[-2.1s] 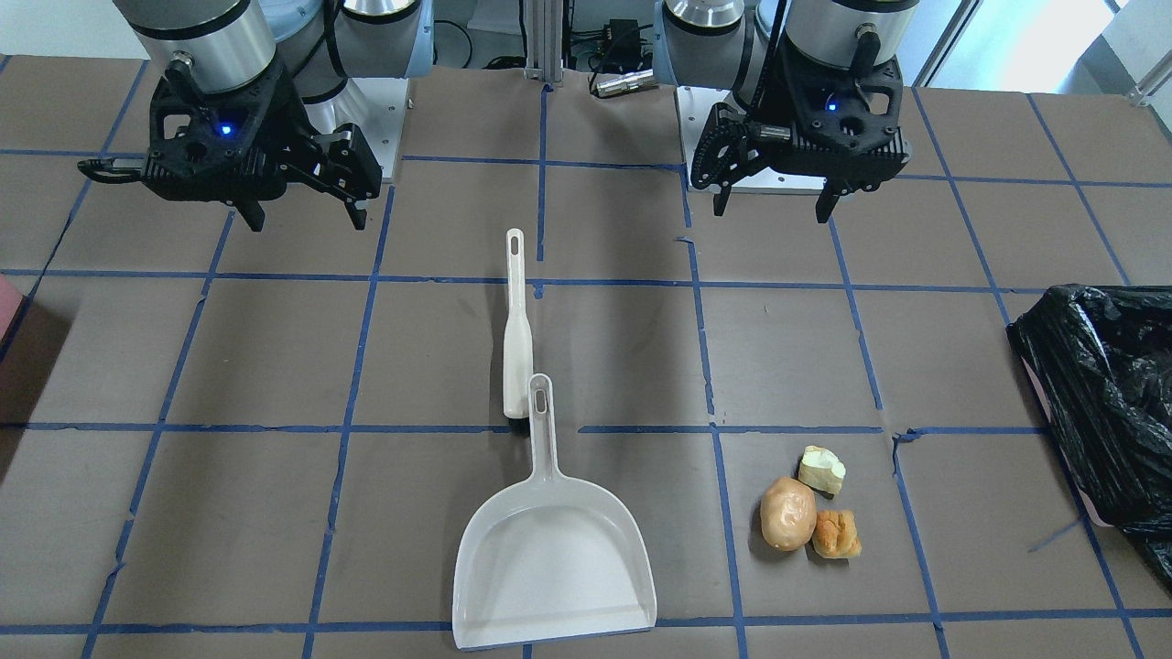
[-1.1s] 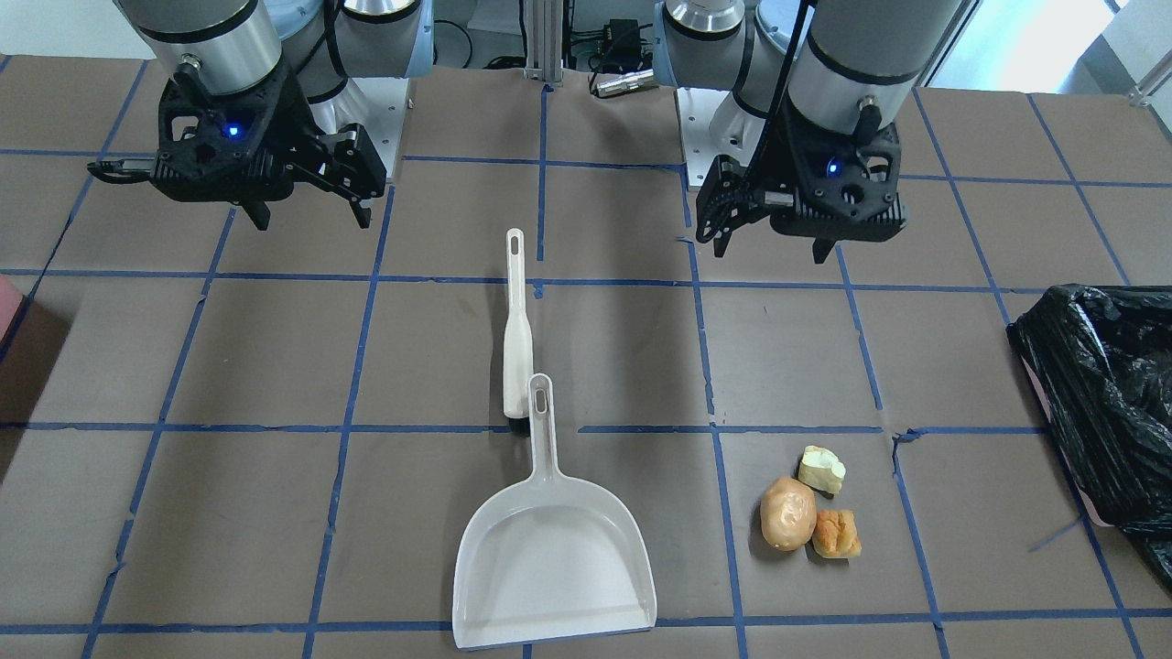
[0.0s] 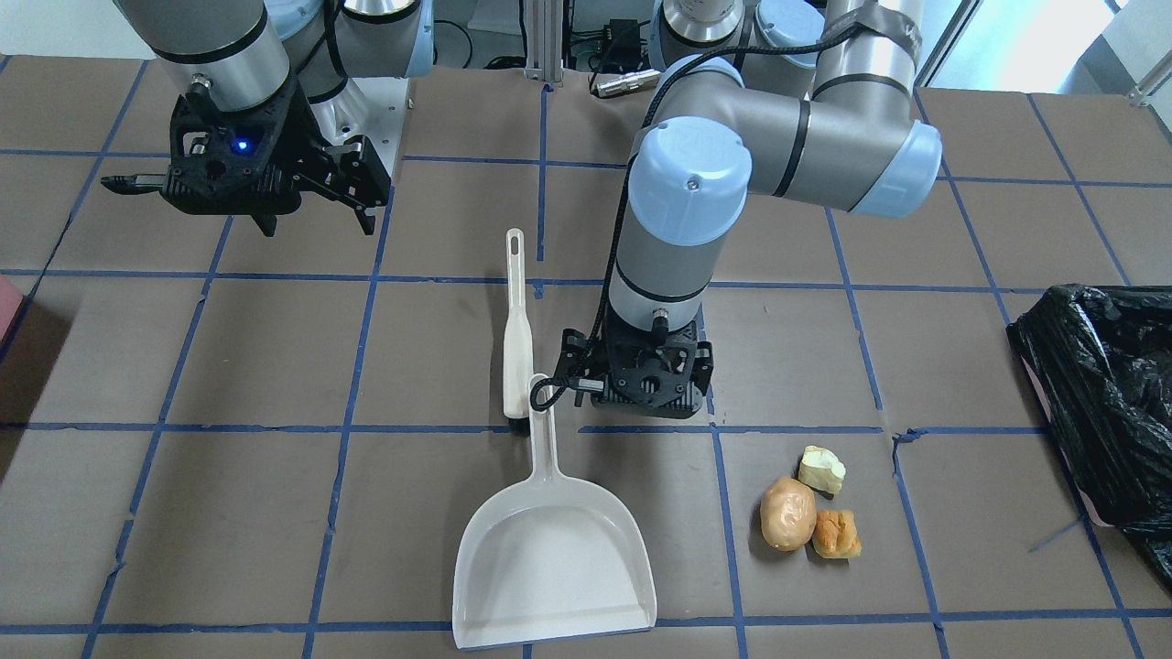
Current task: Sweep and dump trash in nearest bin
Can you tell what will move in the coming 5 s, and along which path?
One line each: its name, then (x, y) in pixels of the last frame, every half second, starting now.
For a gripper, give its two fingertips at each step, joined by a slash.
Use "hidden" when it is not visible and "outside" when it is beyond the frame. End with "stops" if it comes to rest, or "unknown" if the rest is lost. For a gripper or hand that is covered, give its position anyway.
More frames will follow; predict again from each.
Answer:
white dustpan: (553, 546) (553, 546) (553, 546) (549, 546) (543, 546) (574, 558) (616, 575) (658, 592) (728, 555) (799, 514) (870, 474)
robot's left gripper: (660, 407)/(580, 399) (593, 422)/(518, 415) (577, 416)/(506, 411) (573, 416)/(509, 411) (556, 421)/(521, 418) (550, 425)/(525, 422) (582, 445)/(556, 442) (670, 453)/(641, 450) (780, 421)/(751, 414) (874, 394)/(846, 381) (972, 364)/(948, 347)
robot's right gripper: (367, 230)/(275, 230) (366, 236)/(273, 236) (369, 235)/(278, 236) (395, 236)/(307, 237) (415, 246)/(332, 245) (450, 254)/(371, 253) (477, 260)/(401, 261) (517, 281)/(445, 283) (558, 299)/(494, 301) (546, 284)/(485, 286) (539, 287)/(481, 289)

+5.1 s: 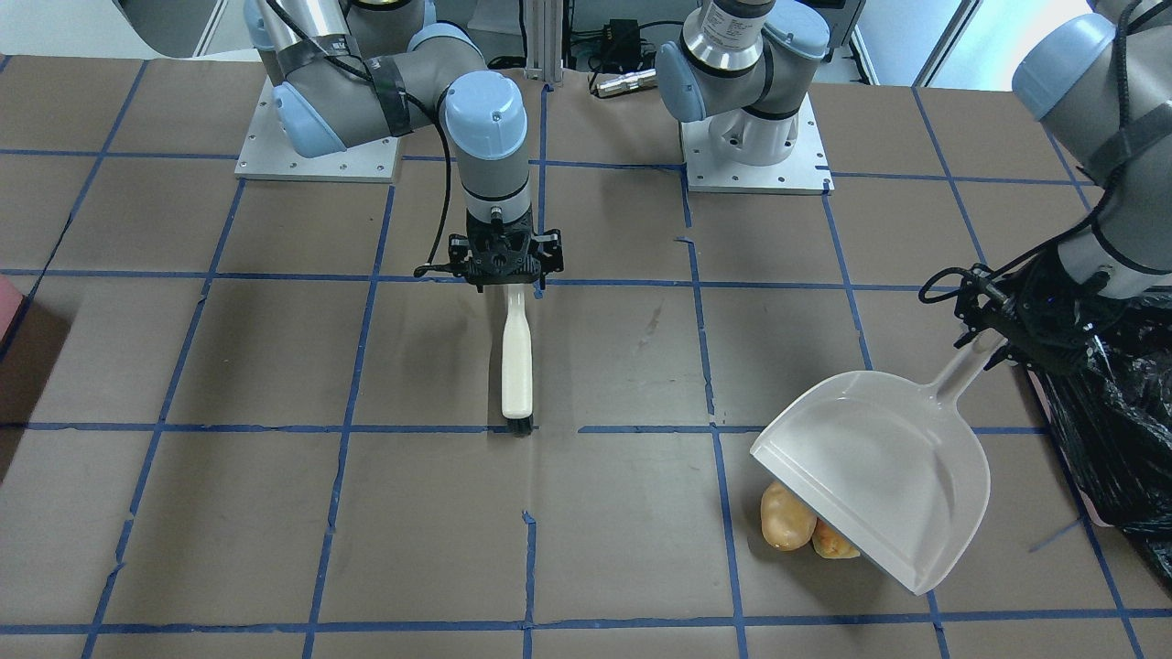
white dustpan: (883, 467) (930, 455) (961, 451) (954, 466) (944, 477) (931, 481) (918, 486) (908, 489) stops
white hand brush: (518, 339) (516, 339) (515, 343) (518, 356) (541, 371) (604, 392) (667, 412) (726, 434) (774, 458) (821, 483) (859, 497)
brown potato: (787, 514) (787, 514) (787, 514) (787, 514) (787, 514) (787, 514) (787, 514) (796, 515) (834, 517) (872, 519) (902, 512)
pale yellow-green food chunk: hidden hidden (822, 470) (822, 470) (821, 471) (818, 472) (815, 473) (817, 474) (837, 475) (856, 476) (866, 472)
orange bread piece: (837, 535) (837, 535) (837, 535) (837, 535) (837, 535) (837, 535) (837, 535) (844, 536) (879, 541) (913, 546) (933, 547)
robot's left gripper: (984, 361)/(961, 343) (1051, 346)/(1029, 327) (1084, 389)/(1064, 369) (1084, 421)/(1066, 400) (1069, 436)/(1053, 413) (1056, 448)/(1042, 425) (1048, 457)/(1035, 435) (1036, 466)/(1024, 443) stops
robot's right gripper: (539, 288)/(482, 290) (531, 291)/(490, 293) (519, 295)/(502, 296) (527, 306)/(509, 307) (543, 306)/(525, 303) (598, 326)/(581, 317) (705, 378)/(688, 367) (767, 385)/(750, 374) (793, 402)/(775, 394) (804, 411)/(785, 409) (839, 426)/(820, 431)

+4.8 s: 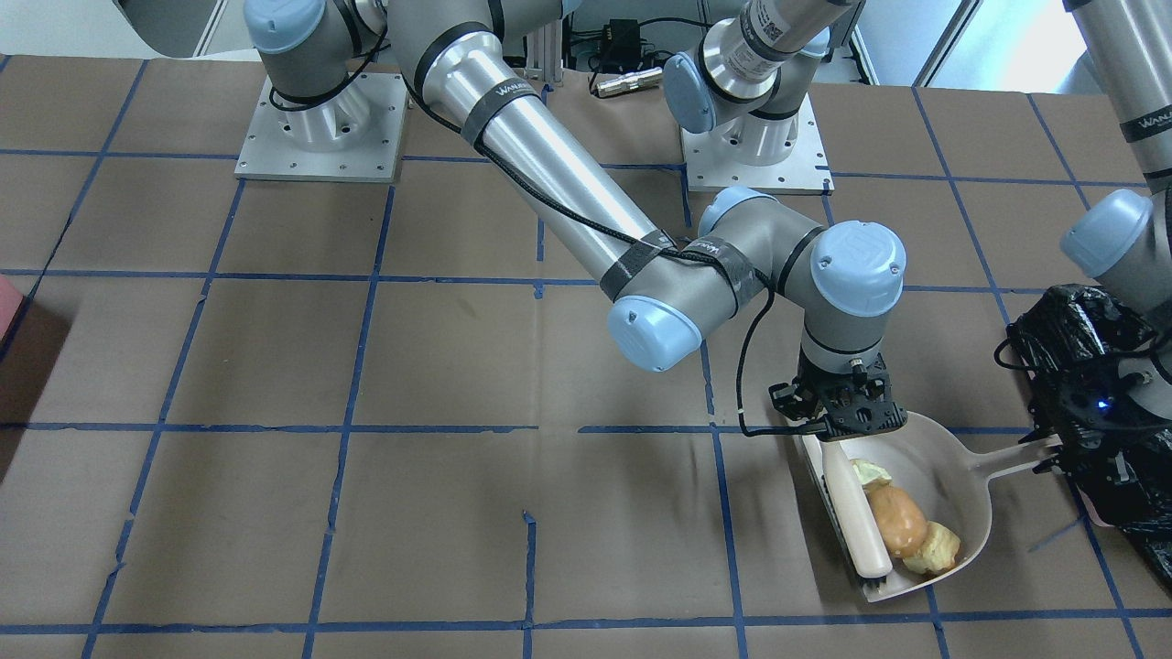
white dustpan: (908, 494) (899, 499) (893, 501) (887, 499) (887, 496) (975, 454) (1063, 412) (1139, 369) (1170, 328) (1170, 313) hidden
white hand brush: (850, 498) (873, 495) (853, 483) (801, 463) (750, 443) (678, 400) (607, 356) (551, 323) (549, 324) (544, 321) (537, 323)
brown potato: (896, 520) (912, 500) (916, 486) (911, 476) (910, 465) (992, 420) (1075, 375) (1139, 341) hidden hidden hidden
pale yellow-green food chunk: (868, 476) (863, 467) (858, 462) (854, 460) (853, 456) (938, 420) (1022, 383) (1103, 344) (1165, 299) (1166, 303) (1156, 328)
orange bread piece: (934, 549) (931, 544) (925, 538) (915, 530) (911, 522) (1005, 477) (1099, 432) (1170, 397) hidden hidden hidden
robot's left gripper: (1037, 468)/(1025, 444) (1035, 468)/(1022, 444) (1012, 469)/(1000, 446) (1000, 469)/(987, 446) (1002, 463)/(988, 441) (1047, 441)/(1030, 419) (1142, 379)/(1118, 359) outside outside outside outside
robot's right gripper: (827, 423)/(808, 426) (849, 427)/(831, 434) (853, 412)/(834, 418) (835, 385)/(815, 390) (736, 372)/(716, 376) (613, 323)/(592, 325) (552, 271)/(533, 272) (557, 269)/(539, 270) (551, 273)/(534, 273) (546, 274)/(529, 274) (559, 279)/(516, 279)

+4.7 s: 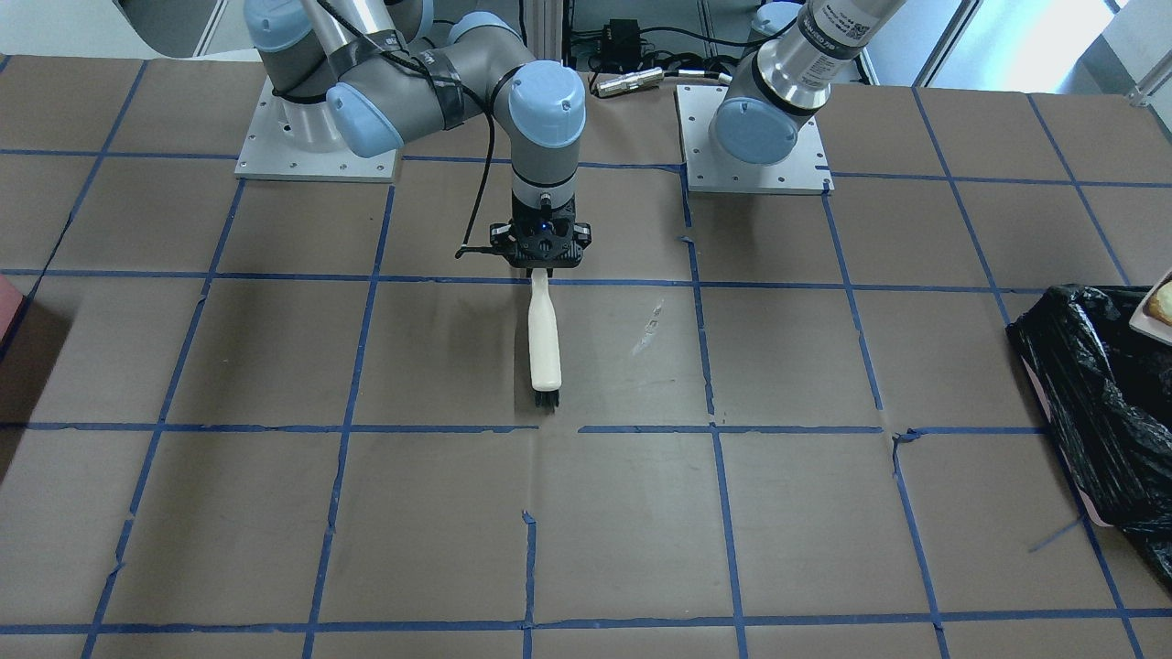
white dustpan: (1170, 308) hidden hidden (1170, 302) (1170, 319) (1115, 368) (995, 440) (876, 513) (756, 569) (648, 587) (570, 569)
brown potato: hidden hidden (1169, 338) (1170, 376) (1170, 401) stops
pale yellow-green food chunk: (1166, 304) (1150, 339) (1139, 364) hidden hidden hidden hidden hidden hidden hidden hidden
robot's left gripper: outside outside outside outside outside outside (1170, 350)/(1137, 333) (965, 393)/(936, 379) (806, 447)/(778, 436) (664, 457)/(637, 450) (582, 439)/(557, 433)
robot's right gripper: (546, 276)/(529, 276) (564, 279)/(511, 279) (567, 288)/(506, 290) (552, 308)/(484, 313) (489, 299)/(407, 305) (377, 291)/(279, 301) (326, 268)/(223, 279) (322, 257)/(220, 269) (321, 247)/(219, 259) (328, 235)/(228, 247) (330, 234)/(230, 247)

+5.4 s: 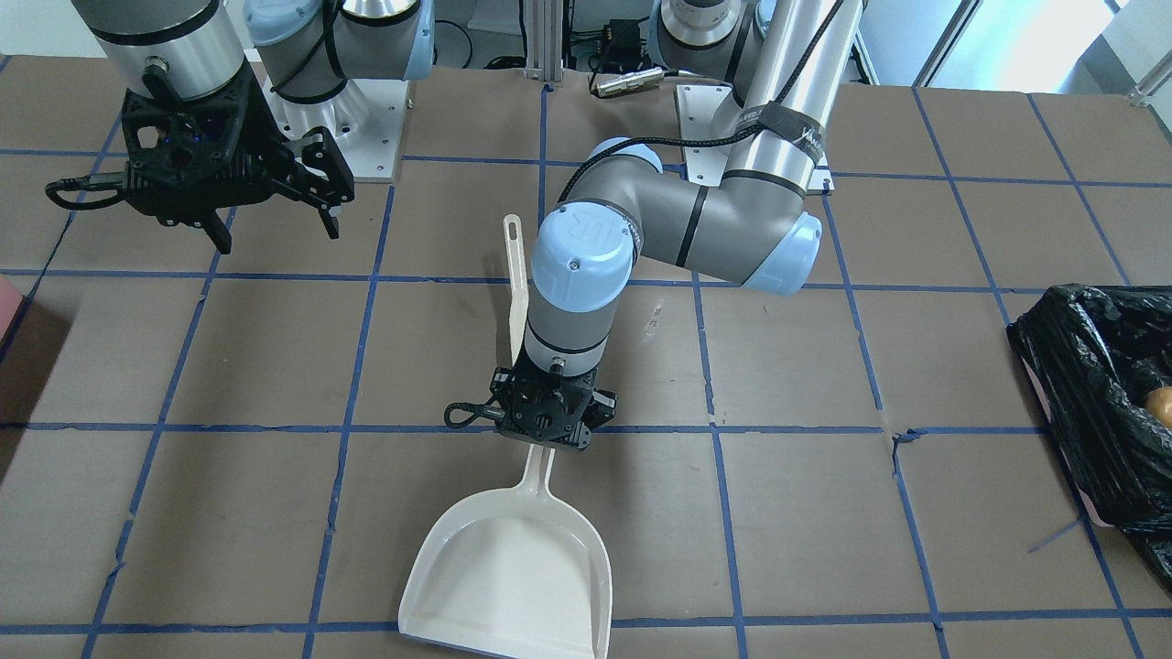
robot's left gripper: (558, 434)/(533, 428) (547, 424)/(522, 419) (547, 421)/(522, 416) (603, 427)/(532, 416) (693, 392)/(611, 386) (804, 315)/(717, 307) (861, 240)/(768, 233) (879, 227)/(783, 222) (884, 231)/(788, 227) stops

